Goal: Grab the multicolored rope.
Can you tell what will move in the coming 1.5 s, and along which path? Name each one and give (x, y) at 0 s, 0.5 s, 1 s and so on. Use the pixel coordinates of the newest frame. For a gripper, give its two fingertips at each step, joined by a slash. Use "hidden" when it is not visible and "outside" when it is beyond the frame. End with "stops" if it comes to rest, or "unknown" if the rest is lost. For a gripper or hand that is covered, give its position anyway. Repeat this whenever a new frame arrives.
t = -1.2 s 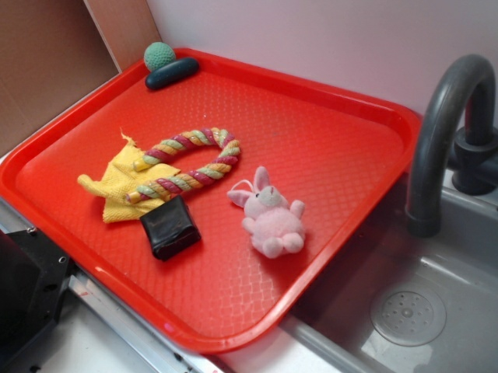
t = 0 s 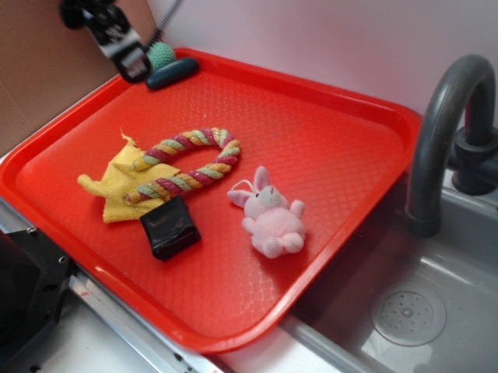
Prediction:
robot gripper: (138, 79)/(72, 25) (179, 130)/(141, 88) (193, 171)/(167, 134) (201, 166)/(174, 134)

